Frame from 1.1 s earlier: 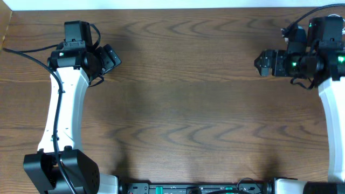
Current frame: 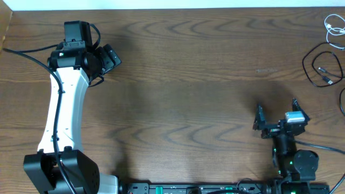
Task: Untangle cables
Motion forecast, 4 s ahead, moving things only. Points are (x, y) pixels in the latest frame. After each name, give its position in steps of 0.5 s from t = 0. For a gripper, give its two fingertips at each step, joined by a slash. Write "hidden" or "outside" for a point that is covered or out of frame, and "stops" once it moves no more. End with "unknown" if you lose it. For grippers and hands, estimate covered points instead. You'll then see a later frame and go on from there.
robot's left gripper: (92, 74)/(114, 59) (92, 74)/(114, 59) (92, 74)/(114, 59) (92, 74)/(114, 59) (84, 68)/(107, 53) (89, 101)/(115, 94) (92, 108)/(120, 105) (93, 111)/(121, 109) (93, 111)/(121, 109)
robot's right gripper: (258, 103)/(290, 100) (255, 110)/(286, 107) stops

